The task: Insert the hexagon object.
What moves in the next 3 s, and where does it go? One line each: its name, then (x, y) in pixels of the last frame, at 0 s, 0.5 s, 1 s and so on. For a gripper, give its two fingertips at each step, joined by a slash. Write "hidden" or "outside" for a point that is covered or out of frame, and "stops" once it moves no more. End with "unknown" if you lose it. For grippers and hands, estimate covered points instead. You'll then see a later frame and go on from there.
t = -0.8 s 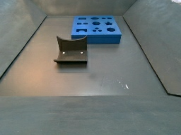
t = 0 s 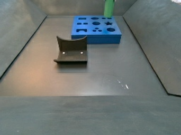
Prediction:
green hexagonal peg: (109, 5) (111, 18) (114, 19) (113, 19) (111, 19) (113, 21) (114, 23)
robot gripper: (104, 1)/(115, 2) (106, 14)/(117, 15) (109, 15)/(120, 17) (107, 14)/(118, 17) (107, 15)/(116, 17) (108, 17)/(117, 20) (110, 19)/(118, 22)

